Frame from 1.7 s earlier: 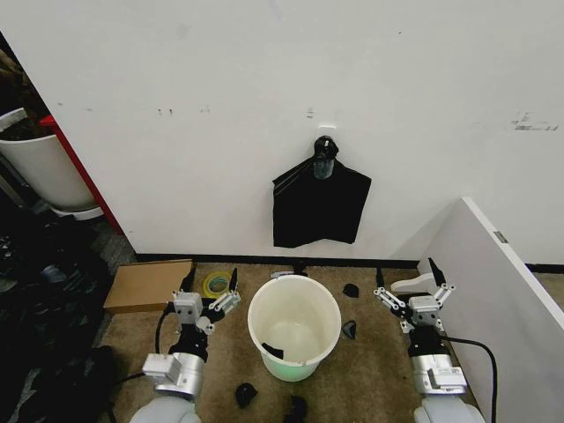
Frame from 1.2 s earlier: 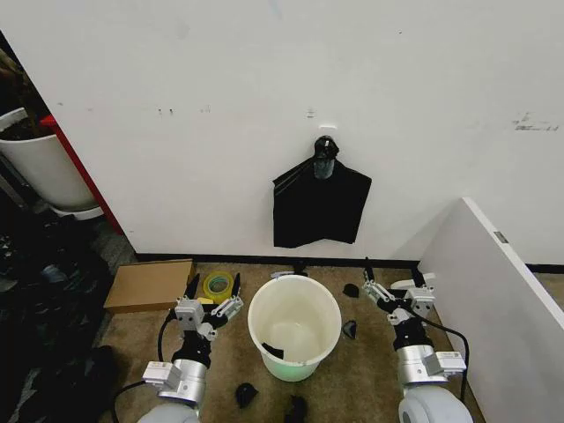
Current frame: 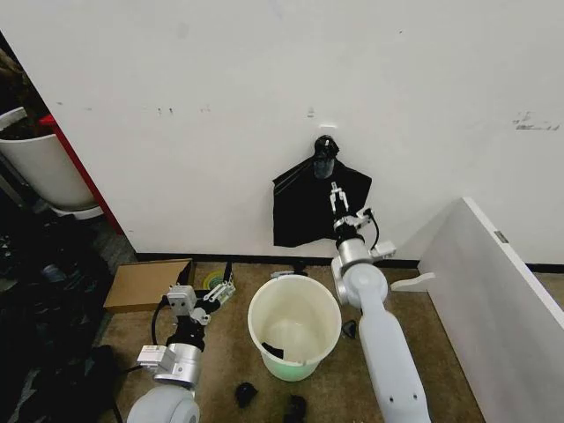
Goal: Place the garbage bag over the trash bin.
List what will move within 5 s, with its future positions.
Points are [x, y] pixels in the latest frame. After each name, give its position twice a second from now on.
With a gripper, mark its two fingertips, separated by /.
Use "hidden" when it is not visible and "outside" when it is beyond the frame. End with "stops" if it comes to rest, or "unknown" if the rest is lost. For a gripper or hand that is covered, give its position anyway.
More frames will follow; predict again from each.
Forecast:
black garbage bag: [320, 199] [319, 199] [319, 199] [318, 199] [314, 196] [312, 200] [310, 210] [309, 216] [312, 214] [322, 214] [322, 211]
robot's left gripper: [191, 265]/[228, 263] [189, 268]/[225, 265] [188, 271]/[224, 268] [186, 273]/[222, 269] [184, 274]/[221, 270] [185, 273]/[222, 270] [185, 266]/[222, 263] [186, 261]/[223, 257] stops
robot's right gripper: [334, 197]/[332, 177] [334, 176]/[330, 157] [327, 168]/[324, 158] [325, 167]/[325, 167] [302, 201]/[302, 201] [296, 241]/[296, 241] [295, 274]/[295, 274] [290, 294]/[290, 294] [309, 269]/[301, 272] [348, 282]/[323, 277] [374, 246]/[341, 245]

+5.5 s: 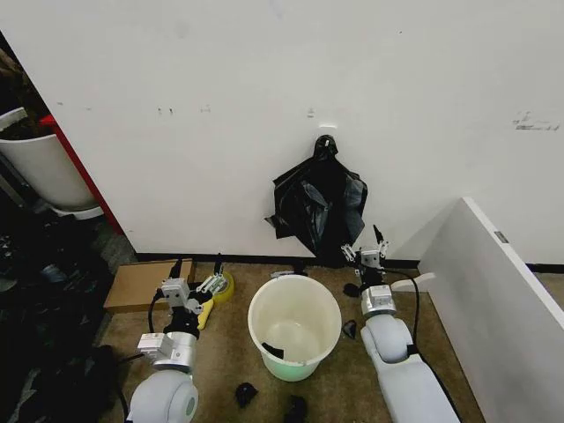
black garbage bag: [322, 211] [323, 211] [325, 210] [327, 209] [326, 210] [327, 209] [320, 210] [307, 223] [307, 256] [311, 274] [298, 282]
robot's left gripper: [183, 260]/[218, 256] [186, 261]/[221, 257] [200, 238]/[235, 243] [257, 206]/[282, 231] [276, 208]/[296, 227] [288, 218]/[297, 228] [276, 206]/[276, 206] [252, 229]/[252, 229] [263, 247]/[263, 247] [269, 264]/[269, 264] [273, 270]/[273, 270]
robot's right gripper: [372, 228]/[347, 231] [363, 226]/[356, 227] [339, 229]/[339, 229] [331, 226]/[331, 226] [331, 228]/[330, 228] [328, 229]/[328, 229] [332, 232]/[331, 232] [330, 272]/[330, 272] [329, 273]/[328, 273] [316, 287]/[315, 287] [298, 282]/[298, 282]

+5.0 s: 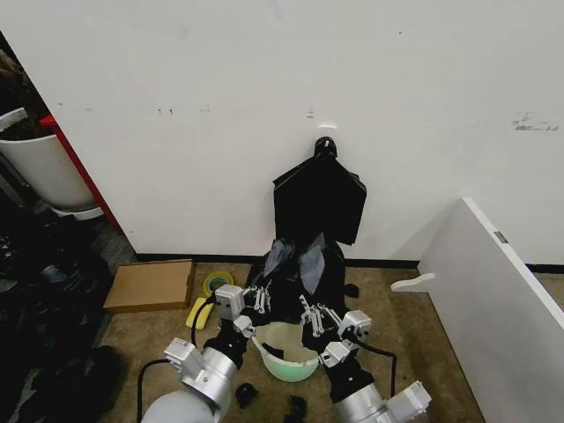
black garbage bag: [298, 282] [296, 286] [293, 299] [292, 314] [293, 326] [293, 338] [291, 338] stops
robot's left gripper: [273, 270]/[273, 270] [265, 271]/[265, 271] [262, 275]/[262, 275] [248, 299]/[248, 299] [234, 321]/[234, 321] [231, 327]/[231, 327] [232, 337]/[232, 337] [232, 343]/[232, 343] [223, 359]/[237, 361] [219, 352]/[251, 365] [225, 318]/[264, 329]
robot's right gripper: [298, 282]/[298, 282] [297, 278]/[297, 278] [297, 281]/[296, 281] [330, 318]/[330, 318] [328, 364]/[328, 364] [338, 382]/[338, 382] [334, 350]/[334, 350] [336, 354]/[336, 354] [333, 363]/[321, 370] [352, 365]/[320, 381] [346, 304]/[312, 314]

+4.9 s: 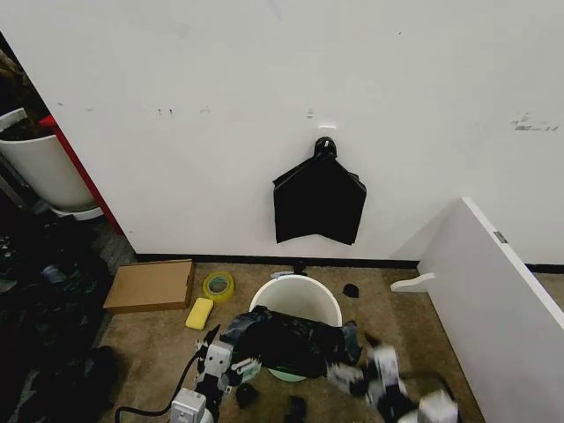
black garbage bag: [291, 342] [293, 343] [293, 343] [291, 341] [292, 339] [289, 343] [289, 342] [293, 341] [295, 341] [301, 342] [305, 339]
white plastic trash bin: [294, 327] [294, 327] [294, 327] [295, 325] [304, 324] [308, 326] [309, 328] [312, 329] stops
robot's left gripper: [220, 330]/[258, 343] [226, 310]/[266, 318] [223, 310]/[263, 315] [217, 317]/[258, 320] [219, 315]/[259, 318] [220, 299]/[258, 298] [218, 306]/[258, 305] [210, 322]/[247, 320] [205, 329]/[242, 326] [237, 328]/[271, 329] [255, 315]/[286, 314]
robot's right gripper: [363, 342]/[325, 353] [324, 264]/[302, 277] [322, 279]/[308, 291] [318, 290]/[315, 292] [341, 304]/[340, 304] [350, 316]/[349, 315] [349, 322]/[347, 321] [336, 296]/[316, 297] [313, 319]/[299, 323] [318, 314]/[318, 314] [326, 302]/[326, 302]

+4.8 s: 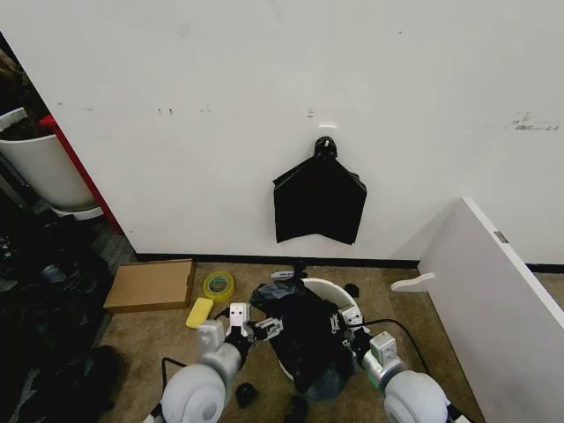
black garbage bag: [306, 338] [305, 339] [306, 344] [305, 340] [301, 331] [299, 315] [298, 298] [295, 287] [287, 283] [283, 268] [278, 260]
white plastic trash bin: [316, 330] [315, 330] [315, 330] [314, 329] [305, 338] [295, 340] [295, 323] [292, 308] [283, 297] [280, 278] [276, 268]
robot's left gripper: [252, 312]/[283, 312] [262, 319]/[293, 319] [264, 328]/[294, 330] [272, 329]/[284, 329] [268, 322]/[268, 322] [255, 312]/[255, 312] [270, 297]/[270, 297] [259, 271]/[259, 271] [253, 266]/[253, 266] [252, 264]/[252, 264] [237, 257]/[237, 257]
robot's right gripper: [324, 303]/[324, 303] [322, 307]/[322, 307] [318, 314]/[318, 314] [319, 308]/[319, 308] [328, 297]/[327, 297] [344, 277]/[343, 277] [353, 295]/[353, 295] [328, 306]/[328, 306] [323, 305]/[322, 306] [352, 300]/[337, 303] [350, 299]/[320, 317]

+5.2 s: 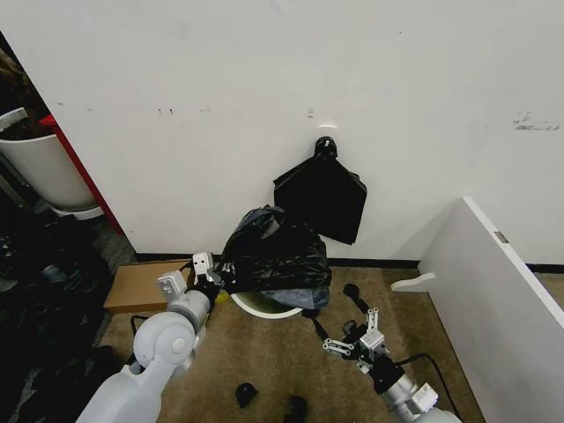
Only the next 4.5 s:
black garbage bag: [277, 259] [281, 263] [281, 263] [279, 262] [279, 261] [278, 262] [281, 265] [280, 268] [288, 268] [289, 272]
white plastic trash bin: [274, 266] [280, 270] [279, 270] [277, 266] [277, 263] [277, 264] [280, 267] [280, 268] [288, 269] [289, 274]
robot's left gripper: [236, 257]/[237, 257] [242, 262]/[242, 262] [241, 261]/[241, 261] [237, 256]/[237, 256] [237, 256]/[237, 256] [237, 257]/[237, 257] [241, 260]/[241, 260] [241, 260]/[242, 260] [248, 263]/[248, 263] [247, 270]/[247, 270]
robot's right gripper: [344, 294]/[313, 316] [329, 297]/[313, 310] [320, 313]/[320, 313] [310, 350]/[310, 350] [310, 346]/[308, 349] [325, 316]/[306, 335] [321, 311]/[304, 327] [313, 319]/[311, 320] [314, 338]/[314, 338] [335, 322]/[332, 326]

